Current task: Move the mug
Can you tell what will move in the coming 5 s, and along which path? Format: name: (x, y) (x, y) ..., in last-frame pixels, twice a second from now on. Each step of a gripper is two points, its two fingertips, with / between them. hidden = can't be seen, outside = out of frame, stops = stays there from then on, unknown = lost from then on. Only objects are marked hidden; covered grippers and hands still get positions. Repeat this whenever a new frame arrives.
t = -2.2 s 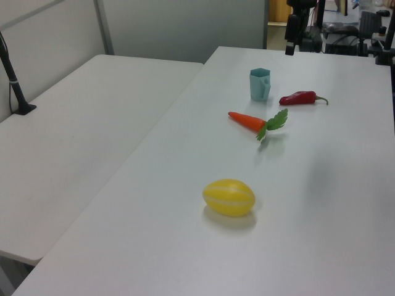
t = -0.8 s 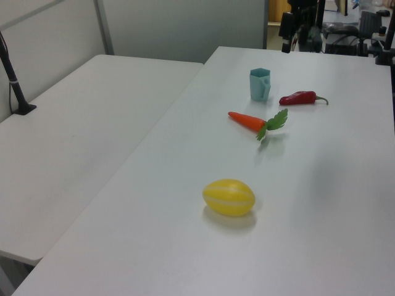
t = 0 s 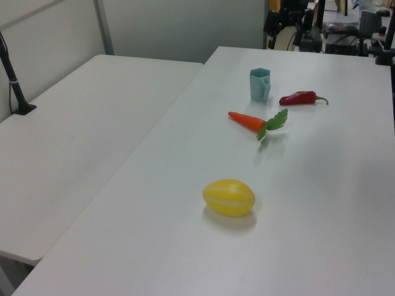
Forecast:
gripper: (295, 46)/(272, 49) (286, 49)/(262, 49) (281, 55)/(262, 55) (275, 69)/(260, 69) (271, 80)/(257, 81) (275, 83)/(261, 84) (274, 90)/(260, 92) (273, 92)/(261, 94) (272, 93)/(260, 96) (268, 94)/(263, 95) (268, 94)/(263, 95)

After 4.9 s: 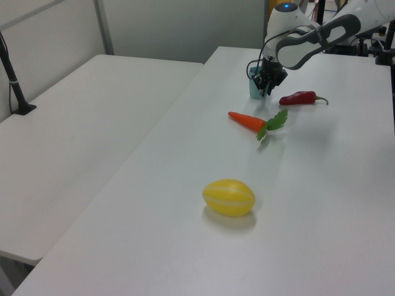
teal hexagonal mug: (259, 83) (258, 73) (254, 55) (252, 38) (262, 49) (288, 81) (303, 112) (304, 128) (305, 133) stops
gripper: (268, 94)/(263, 95) (267, 89)/(262, 90) (263, 66)/(257, 67) (262, 51)/(257, 51) (279, 58)/(274, 60) (308, 85)/(306, 88) (324, 114)/(323, 117) (323, 131)/(323, 135) (322, 135)/(322, 139) (323, 128)/(323, 142) (319, 114)/(316, 129)

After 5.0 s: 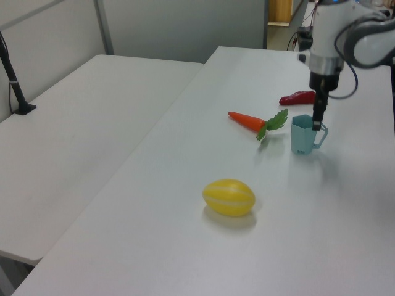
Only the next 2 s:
gripper: (319, 114)/(316, 130) (311, 71)/(300, 83) (317, 44)/(305, 54) (308, 33)/(299, 42) (305, 32)/(300, 42)

